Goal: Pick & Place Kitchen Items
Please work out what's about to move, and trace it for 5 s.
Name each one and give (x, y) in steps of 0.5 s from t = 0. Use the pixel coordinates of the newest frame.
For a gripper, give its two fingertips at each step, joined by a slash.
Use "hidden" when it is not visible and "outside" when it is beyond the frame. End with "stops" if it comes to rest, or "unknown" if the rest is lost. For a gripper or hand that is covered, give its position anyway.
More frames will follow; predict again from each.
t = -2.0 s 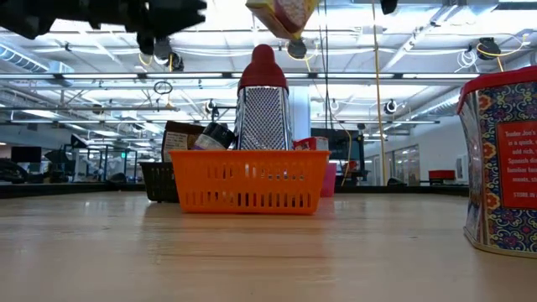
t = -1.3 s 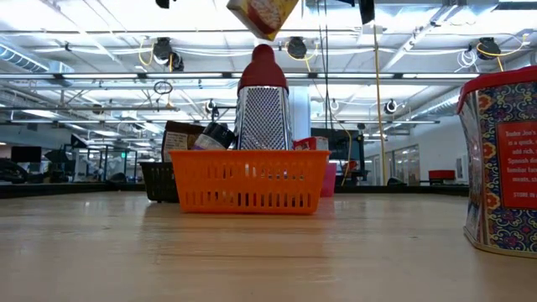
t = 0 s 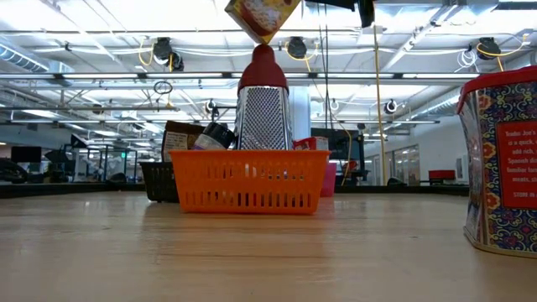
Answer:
yellow food box: (263, 11) (249, 12) (237, 20) (233, 56) (231, 92) (232, 114) hidden hidden hidden hidden hidden
robot's left gripper: outside outside (233, 9)/(240, 9) (235, 54)/(240, 54) (231, 91)/(235, 90) (243, 117)/(247, 115) (251, 140)/(255, 138) (253, 142)/(257, 140) (254, 142)/(258, 140) (252, 144)/(260, 140) (251, 133)/(260, 128)
robot's right gripper: outside (309, 2)/(309, 3) (314, 5)/(314, 7) outside outside outside/(317, 0) stops

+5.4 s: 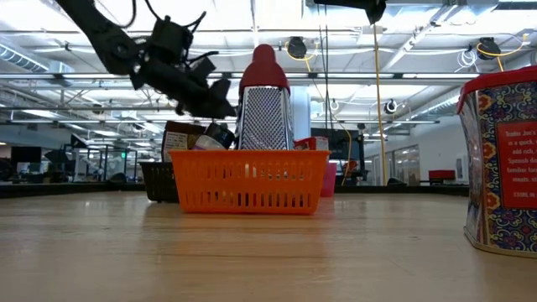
green packet: hidden hidden hidden hidden hidden hidden (198, 134) (207, 124) (222, 108) hidden hidden
robot's left gripper: (226, 118)/(237, 116) (182, 121)/(195, 120) (180, 129)/(193, 126) (176, 144)/(193, 142) (174, 146)/(193, 146) (180, 146)/(185, 147) (187, 142)/(188, 142) (209, 104)/(209, 104) (223, 96)/(223, 96) (238, 118)/(238, 118) (253, 126)/(253, 126)

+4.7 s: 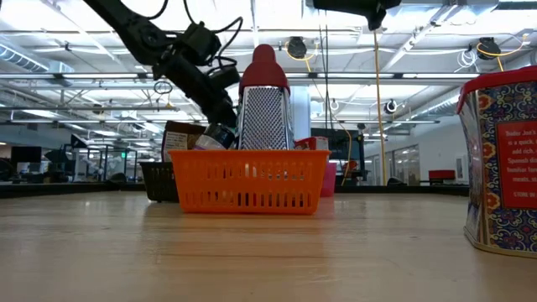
robot's left gripper: (245, 128)/(245, 128) (250, 128)/(250, 128) (250, 127)/(251, 128) (246, 127)/(250, 129) (235, 117)/(242, 119) (185, 111)/(190, 109) (115, 93)/(116, 83) (49, 85)/(35, 67) outside outside outside

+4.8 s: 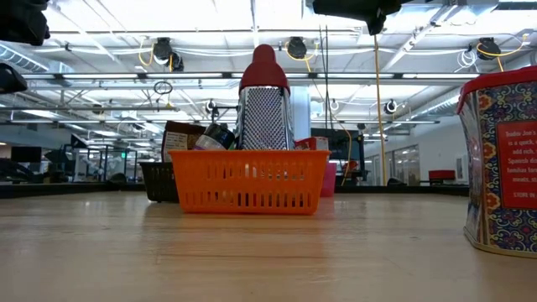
yellow squeeze bottle: hidden hidden hidden (157, 75) (190, 102) (201, 143) (207, 158) (211, 162) stops
robot's left gripper: outside outside (36, 81)/(23, 71) (144, 51)/(138, 42) (192, 84)/(188, 78) (202, 121)/(198, 118) (208, 137)/(205, 134) (210, 137)/(206, 133) (202, 121)/(194, 116) (123, 113)/(99, 97) (13, 139)/outside
robot's right gripper: (318, 8)/(318, 10) (318, 8)/(318, 10) (318, 8)/(318, 10) (318, 10)/(318, 11) (318, 11)/(319, 12) (318, 14)/(319, 15) (320, 27)/(320, 28) stops

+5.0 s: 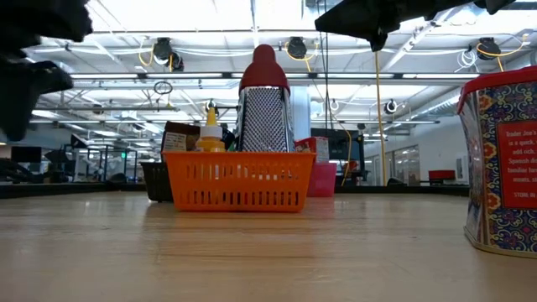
robot's left gripper: (13, 139)/outside outside outside outside outside outside (8, 204)/outside outside (0, 191)/outside (11, 189)/outside outside

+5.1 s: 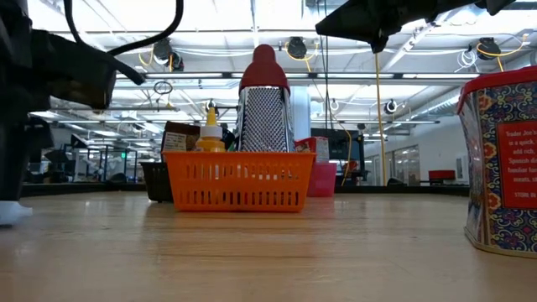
small bottle with white nozzle: (3, 213) (4, 211) (144, 136) (216, 114) (244, 129) hidden hidden hidden hidden hidden hidden
robot's left gripper: outside (12, 221)/(7, 220) (173, 124)/(172, 122) (252, 104)/(254, 102) (256, 106)/(261, 102) (253, 103)/(259, 97) (158, 109)/(146, 93) outside outside outside outside

